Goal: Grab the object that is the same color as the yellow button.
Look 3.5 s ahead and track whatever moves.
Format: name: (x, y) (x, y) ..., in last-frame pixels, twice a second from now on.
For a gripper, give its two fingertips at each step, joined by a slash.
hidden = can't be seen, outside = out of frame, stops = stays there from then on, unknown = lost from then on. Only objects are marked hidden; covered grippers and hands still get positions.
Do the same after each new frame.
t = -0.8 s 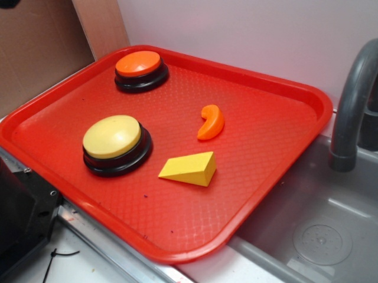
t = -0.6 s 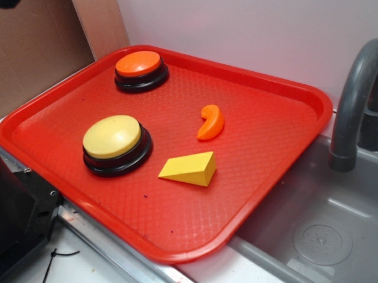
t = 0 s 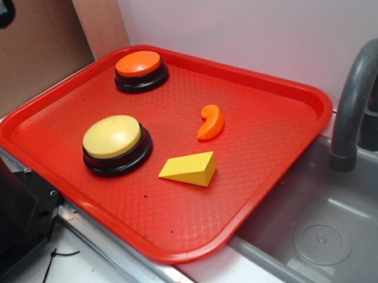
yellow wedge block: (190, 169) (190, 169) (190, 169) (190, 169) (190, 169) (190, 169) (168, 149) (111, 89)
robot's right gripper: outside/(19, 17) (88, 10)/(65, 42) (155, 62)/(128, 102) (199, 112)/(182, 151) (219, 144)/(200, 182) (227, 163)/(209, 201) (211, 162)/(197, 190) (146, 81)/(145, 97)

